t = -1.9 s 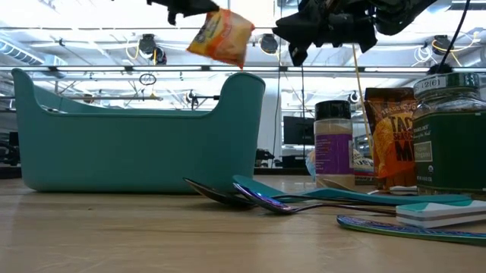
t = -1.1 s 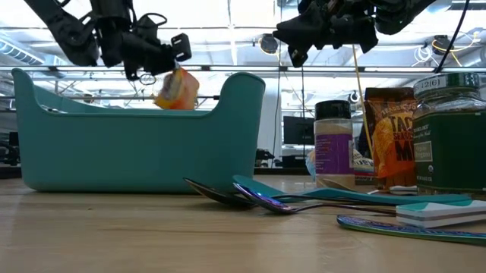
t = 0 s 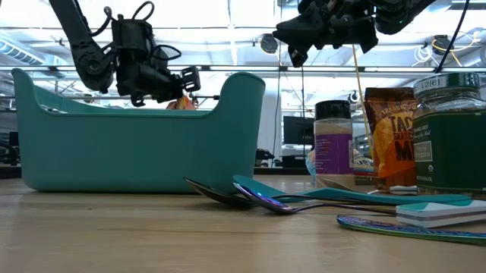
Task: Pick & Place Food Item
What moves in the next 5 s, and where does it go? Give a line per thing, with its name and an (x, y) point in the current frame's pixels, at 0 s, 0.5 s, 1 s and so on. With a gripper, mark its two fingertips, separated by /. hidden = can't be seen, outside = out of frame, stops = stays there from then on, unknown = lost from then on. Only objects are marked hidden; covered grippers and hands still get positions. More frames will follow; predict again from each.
orange snack bag: (181, 119) (181, 120) (200, 84) (213, 67) (217, 60) (221, 57) (226, 62) (233, 68) (241, 74) (241, 76) (242, 79)
robot's left gripper: (184, 94)/(184, 94) (185, 92)/(185, 92) (203, 48)/(203, 48) (218, 28)/(219, 28) (222, 20)/(223, 20) (223, 18)/(224, 18) (213, 18)/(215, 19) outside (229, 16)/(232, 11) (232, 59)/(237, 47) (233, 57)/(234, 56)
robot's right gripper: (277, 28)/(274, 33) (272, 35)/(271, 40) (238, 60)/(244, 67) (231, 60)/(242, 69) (231, 60)/(239, 68) (234, 62)/(237, 65) (239, 62)/(239, 62) (257, 69)/(257, 69) stops

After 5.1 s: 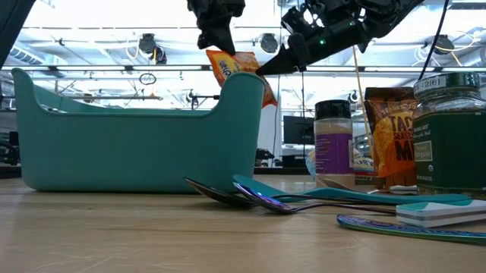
orange snack bag: (242, 80) (227, 79) (203, 92) (189, 100) (202, 111) (206, 116) (198, 119) (191, 123) (185, 131) (181, 136) hidden
robot's left gripper: (234, 57)/(234, 56) (219, 53)/(219, 53) (196, 70)/(196, 70) (190, 80)/(190, 80) (198, 82)/(198, 82) (208, 91)/(208, 91) (193, 93)/(193, 93) (188, 95)/(188, 95) (184, 105)/(184, 105) (179, 112)/(179, 112) (169, 119)/(169, 119)
robot's right gripper: (258, 73)/(258, 73) (260, 75)/(261, 76) (262, 77)/(264, 78) stops

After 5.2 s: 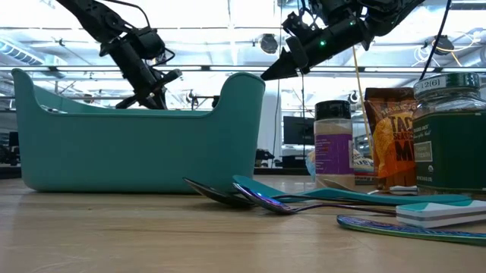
red and white snack packet: (377, 175) (377, 175) (377, 175) (377, 175) (377, 175) (377, 175) (377, 175) (377, 175) (377, 175) (368, 164) (346, 136)
robot's left gripper: (169, 119)/(170, 119) (159, 123)/(163, 121) (167, 99)/(173, 95) (177, 58)/(182, 52) (189, 59)/(194, 54) (193, 66)/(198, 62) stops
robot's right gripper: (263, 78)/(265, 79) (263, 78)/(265, 79) (269, 71)/(270, 72) (310, 61)/(311, 64) (367, 118)/(367, 119) (416, 145)/(413, 141) (413, 149)/(414, 146) (415, 154)/(416, 152) (413, 154)/(414, 152) (414, 161)/(416, 159) (406, 159)/(406, 159)

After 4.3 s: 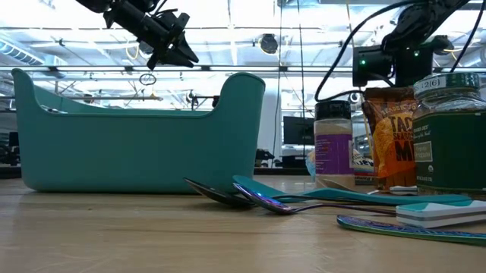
red and white snack packet: (377, 175) (355, 147) (333, 119) (311, 91) (299, 87) (288, 84) (283, 86) (279, 88) (277, 88) (274, 86) (245, 82)
robot's left gripper: (194, 66)/(199, 61) (194, 66)/(199, 61) (194, 66)/(199, 61) (200, 60)/(204, 54) (215, 37)/(219, 31) (241, 62)/(250, 43) (268, 76)/(278, 54) (264, 86)/(276, 69) (266, 83)/(274, 71) (269, 76)/(270, 75) (239, 66)/(239, 65)
robot's right gripper: (415, 160)/(417, 159) (415, 160)/(415, 160) (375, 138)/(375, 138) (316, 72)/(316, 72) (295, 57)/(295, 57) (290, 73)/(290, 73) (289, 82)/(289, 82) (278, 72)/(278, 72) (275, 74)/(275, 74) (276, 79)/(276, 79) (286, 67)/(291, 70)

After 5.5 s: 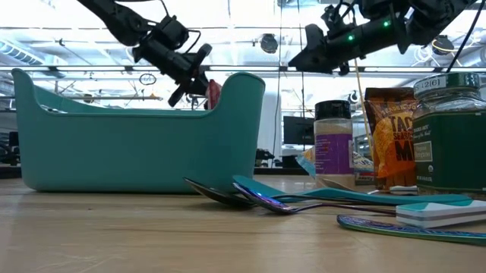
light blue and white snack bag: (336, 163) (336, 163) (336, 163) (336, 163) (336, 163) (336, 163) (336, 163) (336, 163) (336, 163) (327, 151) (297, 96)
robot's left gripper: (217, 97)/(217, 97) (198, 121)/(198, 121) (180, 136)/(180, 136) (174, 141)/(180, 138) (180, 136)/(191, 128) (191, 100)/(199, 90) (197, 88)/(204, 78) (203, 84)/(211, 75) (206, 81)/(214, 73) (206, 81)/(214, 73) (221, 60)/(228, 50)
robot's right gripper: (290, 67)/(297, 70) (290, 68)/(297, 72) (290, 68)/(297, 72) (290, 68)/(297, 72) (290, 68)/(297, 72) (299, 73)/(306, 77) (339, 102)/(345, 107) (346, 140)/(353, 146) (348, 156)/(354, 161) (341, 143)/(342, 143) (301, 80)/(301, 80)

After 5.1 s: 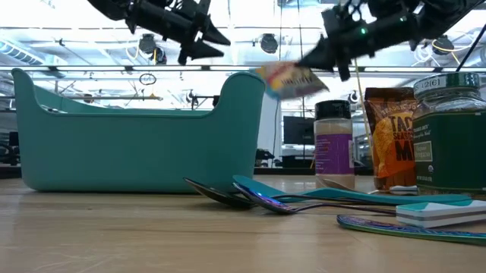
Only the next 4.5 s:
light blue and white snack bag: (289, 80) (282, 35) (277, 30) (274, 33) (253, 36) (217, 67) (208, 111) (204, 129) (200, 135) hidden
robot's left gripper: (224, 53)/(231, 43) (236, 27)/(242, 13) (255, 29)/(260, 15) (256, 29)/(257, 25) (243, 24)/(243, 23) (208, 48)/(208, 47) (205, 97)/(206, 97) (199, 111)/(200, 110) (198, 115)/(199, 115) (201, 132)/(202, 131)
robot's right gripper: (295, 64)/(295, 64) (291, 18)/(291, 18) (283, 19)/(283, 19) (282, 22)/(282, 22) (280, 28)/(280, 29) (282, 38)/(287, 45) stops

